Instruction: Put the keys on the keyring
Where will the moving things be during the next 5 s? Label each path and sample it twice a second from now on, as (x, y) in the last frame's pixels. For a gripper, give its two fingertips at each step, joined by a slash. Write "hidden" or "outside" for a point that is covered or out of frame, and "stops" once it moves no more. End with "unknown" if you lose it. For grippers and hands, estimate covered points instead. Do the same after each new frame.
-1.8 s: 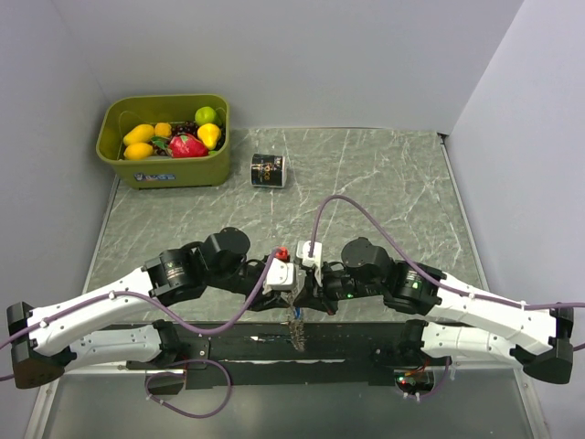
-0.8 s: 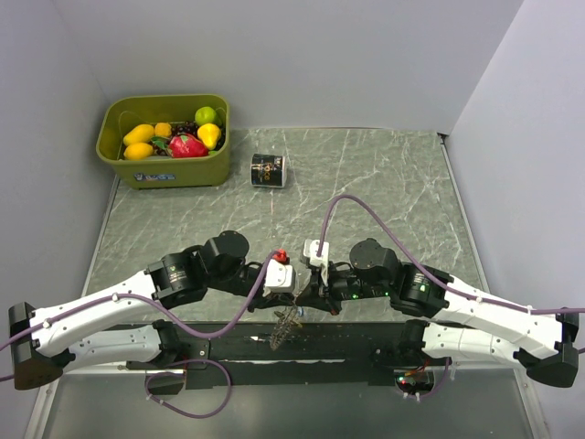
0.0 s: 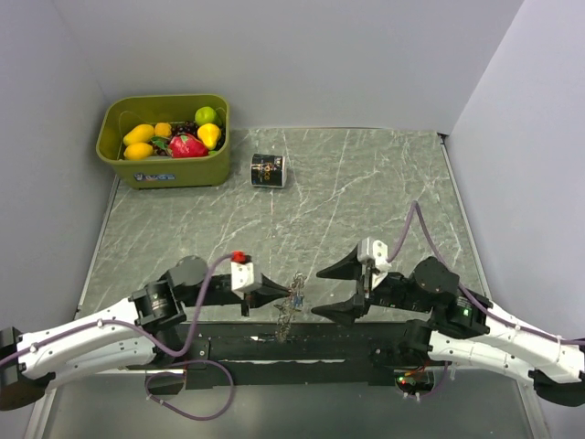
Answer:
robot's right gripper: (309, 308)/(314, 274) (293, 304)/(299, 275) (291, 297)/(295, 277) (298, 306)/(302, 279) (292, 305)/(297, 281) (291, 295)/(292, 291) (297, 295)/(297, 294) (297, 302)/(297, 302) (294, 307)/(294, 307) (311, 311)/(317, 283) (301, 296)/(305, 276)

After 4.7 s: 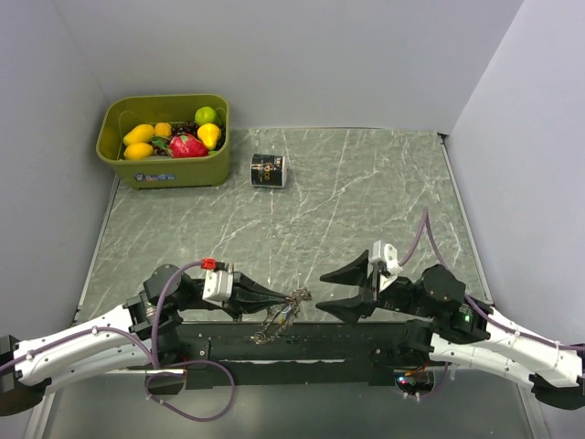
large metal keyring with tagged keys: (282, 315) (290, 310) (293, 312) (291, 310) (291, 310) (298, 312) (292, 315) (285, 312) (287, 313) (289, 310) (296, 308)
robot's left gripper: (288, 299)/(288, 299) (292, 295)/(292, 295) (291, 294)/(291, 294) (293, 295)/(293, 295) (292, 294)/(292, 296) (287, 271)/(288, 294) (292, 291)/(292, 302) (295, 292)/(295, 297) (299, 297)/(299, 297) (291, 292)/(291, 292) (289, 290)/(289, 290)
robot's right gripper: (314, 303)/(318, 278) (299, 294)/(303, 275) (295, 299)/(298, 278) (294, 299)/(296, 281) (295, 293)/(295, 293) (295, 294)/(295, 294) (296, 298)/(296, 298) (297, 296)/(297, 296) (299, 300)/(301, 292) (307, 298)/(313, 273) (300, 308)/(303, 279)

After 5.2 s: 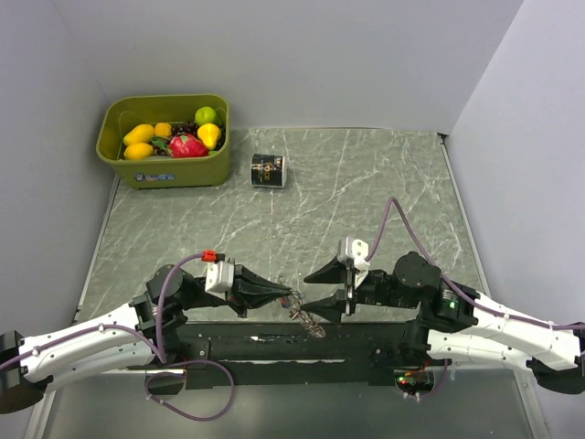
large metal keyring with tagged keys: (299, 308) (295, 308) (293, 310) (290, 311) (290, 315) (292, 318) (293, 316) (290, 317) (286, 320) (284, 319) (280, 316)
robot's left gripper: (291, 291)/(291, 291) (291, 295)/(291, 295) (292, 297)/(292, 297) (292, 298)/(292, 298) (290, 299)/(290, 299) stops
robot's right gripper: (299, 306)/(303, 280) (300, 299)/(304, 278) (300, 296)/(301, 287) (300, 298)/(300, 298) (300, 299)/(300, 299) (309, 316)/(310, 286) (295, 315)/(295, 299) (298, 306)/(298, 306) (296, 306)/(296, 306) (293, 307)/(293, 307) (290, 305)/(290, 305)

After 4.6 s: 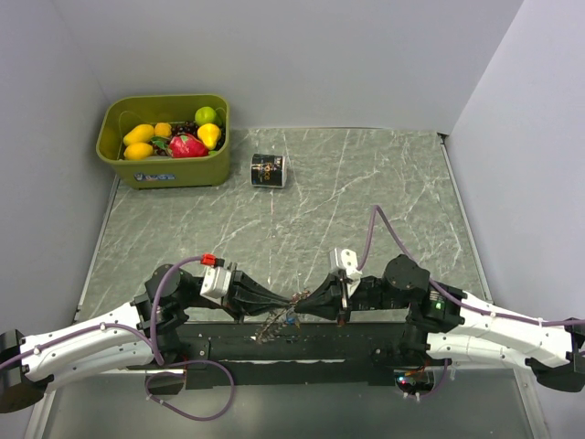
large metal keyring with tagged keys: (282, 318) (279, 316) (283, 318) (286, 322) (286, 327) (290, 325) (290, 313) (295, 312) (296, 324) (295, 326) (296, 315)
robot's left gripper: (291, 304)/(291, 304) (290, 303)/(290, 303) (288, 306)/(288, 306) (289, 306)/(289, 306) (289, 306)/(289, 306) (292, 302)/(292, 302) (293, 300)/(293, 300) (295, 284)/(294, 305) (299, 292)/(298, 310) (299, 305)/(299, 305) (300, 300)/(300, 300)
robot's right gripper: (292, 307)/(292, 307) (290, 305)/(290, 305) (300, 312)/(302, 288) (306, 317)/(309, 282) (307, 316)/(310, 284) (293, 308)/(294, 293) (293, 303)/(293, 303) (300, 302)/(300, 302) (300, 310)/(300, 310) (300, 308)/(300, 308) (302, 305)/(302, 303)

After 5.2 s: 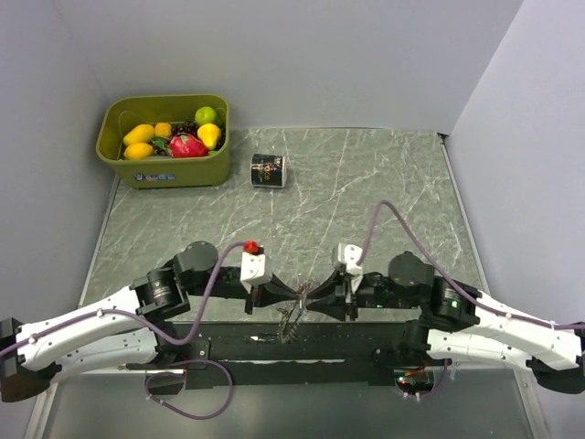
large metal keyring with tagged keys: (296, 311) (292, 307) (291, 312) (294, 311) (294, 311) (301, 301) (326, 266) (317, 272) stops
robot's left gripper: (297, 296)/(297, 296) (288, 288)/(288, 288) (291, 291)/(291, 291) (292, 294)/(292, 294) (291, 294)/(291, 294) (297, 282)/(297, 282) (330, 244)/(330, 244) (298, 271)/(307, 282) (280, 253)/(299, 273) (232, 250)/(259, 252) (228, 253)/(255, 254)
robot's right gripper: (306, 306)/(307, 296) (313, 312)/(316, 286) (299, 308)/(303, 281) (292, 298)/(292, 291) (289, 301)/(290, 296) (315, 301)/(326, 272) (319, 302)/(333, 274) (316, 303)/(332, 277) (312, 300)/(330, 274) (312, 281)/(334, 259) (321, 267)/(345, 251)

